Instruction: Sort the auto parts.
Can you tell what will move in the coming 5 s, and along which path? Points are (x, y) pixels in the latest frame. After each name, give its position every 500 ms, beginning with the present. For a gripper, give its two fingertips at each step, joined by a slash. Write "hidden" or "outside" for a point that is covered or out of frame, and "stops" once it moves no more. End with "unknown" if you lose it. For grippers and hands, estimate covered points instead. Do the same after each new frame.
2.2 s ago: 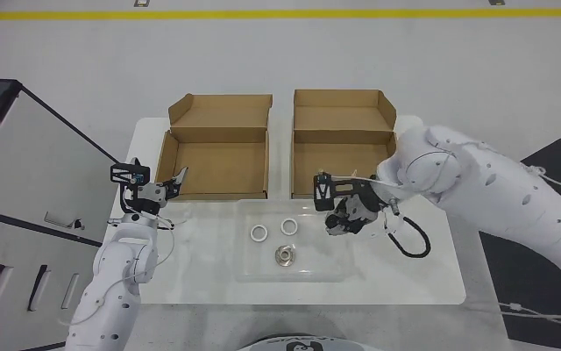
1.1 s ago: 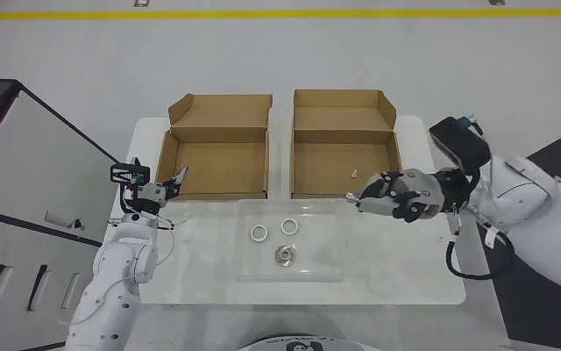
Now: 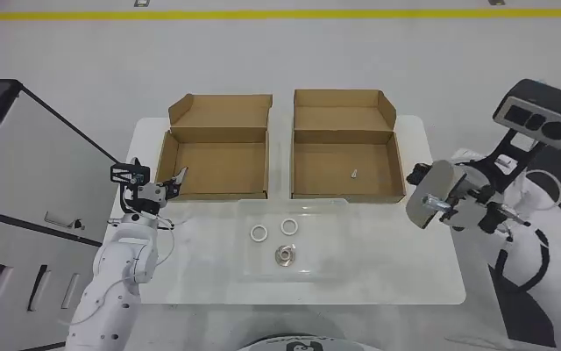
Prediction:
small silver bolt: (437, 204) (438, 212) (438, 212) (443, 212) (452, 212) (409, 213) (413, 213) (459, 208) (462, 202) (464, 197) (406, 124)
robot's right gripper: (432, 209)/(430, 208) (435, 220)/(433, 218) (435, 220)/(433, 218) (435, 220)/(433, 218) (460, 222)/(458, 220) (395, 214)/(393, 213) (405, 221)/(403, 220) (475, 215)/(472, 214) (473, 210)/(470, 209) (462, 205)/(459, 203) (402, 128)/(401, 128)

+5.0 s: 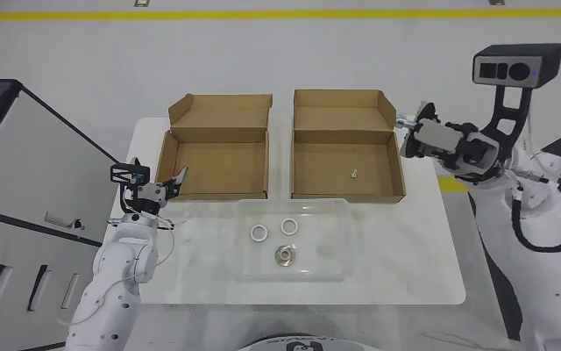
small silver bolt: (406, 124) (375, 131) (359, 143) (353, 146) (345, 150) (338, 155) (332, 164) (333, 175) (335, 180) stops
robot's right gripper: (402, 128)/(401, 128) (371, 132)/(371, 132) (356, 146)/(356, 146) (350, 145)/(350, 145) (341, 149)/(342, 149) (334, 153)/(335, 153) (329, 164)/(330, 164) (330, 175)/(330, 175) (335, 183)/(335, 183) stops

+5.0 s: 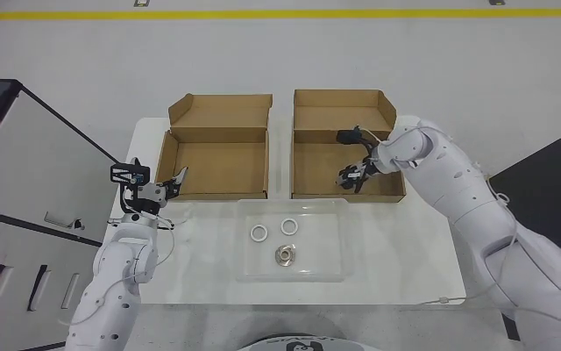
small silver bolt: (337, 183) (338, 178) (339, 175) (339, 172) (339, 171) stops
robot's left gripper: (130, 164)/(186, 171) (130, 164)/(186, 171) (130, 164)/(186, 171) (130, 164)/(186, 171) (130, 164)/(186, 171) (130, 164)/(186, 171) (130, 164)/(186, 171) (130, 164)/(186, 171) (167, 148)/(221, 176) (200, 152)/(244, 192) (227, 163)/(262, 213)
robot's right gripper: (335, 182)/(335, 182) (327, 182)/(341, 179) (320, 168)/(344, 163) (326, 164)/(341, 152) (359, 180)/(350, 157) (412, 188)/(382, 163) (461, 209)/(407, 172) stops

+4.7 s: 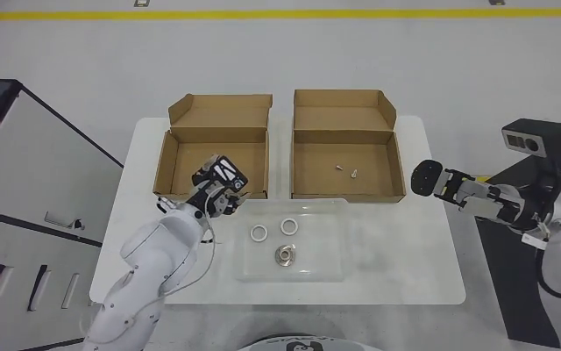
robot's left gripper: (206, 156)/(247, 198) (233, 166)/(264, 218) (255, 171)/(273, 227) (271, 187)/(282, 245) (270, 198)/(287, 253) (267, 209)/(285, 263) (265, 213)/(285, 265) (269, 222)/(287, 270) (271, 229)/(287, 273) (273, 231)/(290, 274) (276, 229)/(296, 277)

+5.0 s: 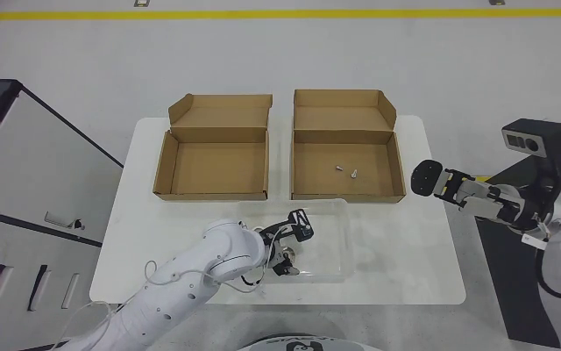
robot's left gripper: (276, 229)/(296, 277) (275, 229)/(296, 278) (279, 231)/(299, 282) (285, 236)/(303, 286) (287, 249)/(296, 278) (282, 245)/(294, 284) (281, 244)/(290, 268) (280, 246)/(289, 272) (279, 249)/(287, 271) (277, 248)/(286, 271) (279, 254)/(282, 262)

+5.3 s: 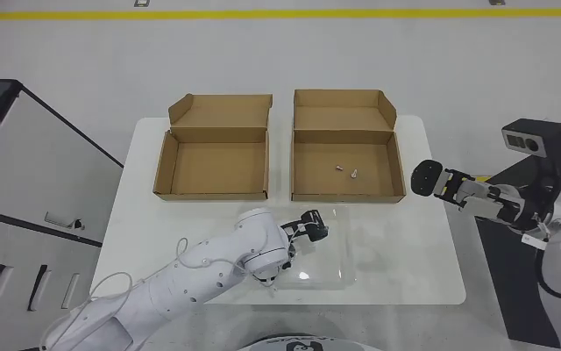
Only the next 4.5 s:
round metal flange: (286, 254) (284, 245) (279, 241) (284, 242) (287, 235) (286, 229) (269, 206) (236, 175) (223, 179) (210, 185)
robot's left gripper: (282, 249)/(285, 257) (280, 241)/(283, 249) (275, 237)/(279, 246) (280, 237)/(282, 248) (283, 228)/(283, 240) (284, 225)/(284, 237) (263, 192)/(262, 204) (231, 166)/(225, 179) (220, 169)/(210, 185) (209, 174)/(196, 191)

